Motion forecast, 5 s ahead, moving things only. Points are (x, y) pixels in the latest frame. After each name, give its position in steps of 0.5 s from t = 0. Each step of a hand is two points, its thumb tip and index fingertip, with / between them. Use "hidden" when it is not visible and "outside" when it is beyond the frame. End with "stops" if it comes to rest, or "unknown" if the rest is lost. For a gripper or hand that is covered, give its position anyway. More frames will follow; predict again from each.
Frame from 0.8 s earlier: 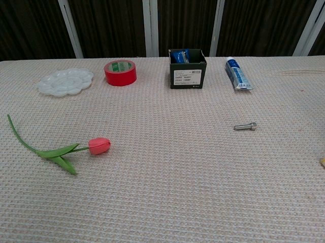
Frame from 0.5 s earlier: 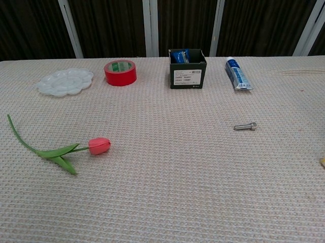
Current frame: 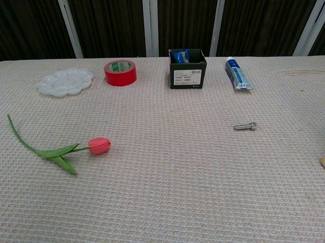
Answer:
robot hand: outside (302, 113)/(277, 78) (274, 115)/(256, 89) (238, 119)/(230, 104) (240, 125)/(235, 113) (238, 128)/(235, 118) (239, 130)/(236, 121) (239, 131)/(238, 123) (238, 130)/(238, 124) stops

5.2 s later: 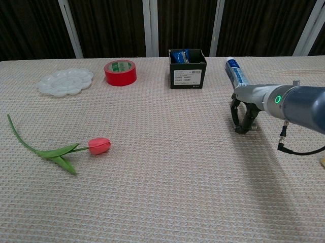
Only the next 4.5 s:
silver hex bolt: (245, 128) (244, 127) (233, 120) (224, 110) (223, 110) (222, 116) (225, 120) stops
robot hand: (236, 130)/(237, 125) (235, 129)/(236, 124) (227, 119)/(227, 113) (221, 105)/(222, 100) (221, 105)/(223, 101) (220, 111)/(221, 107) (224, 116)/(223, 110) (231, 117)/(222, 103) (256, 106)/(245, 83) (321, 84)/(305, 45)

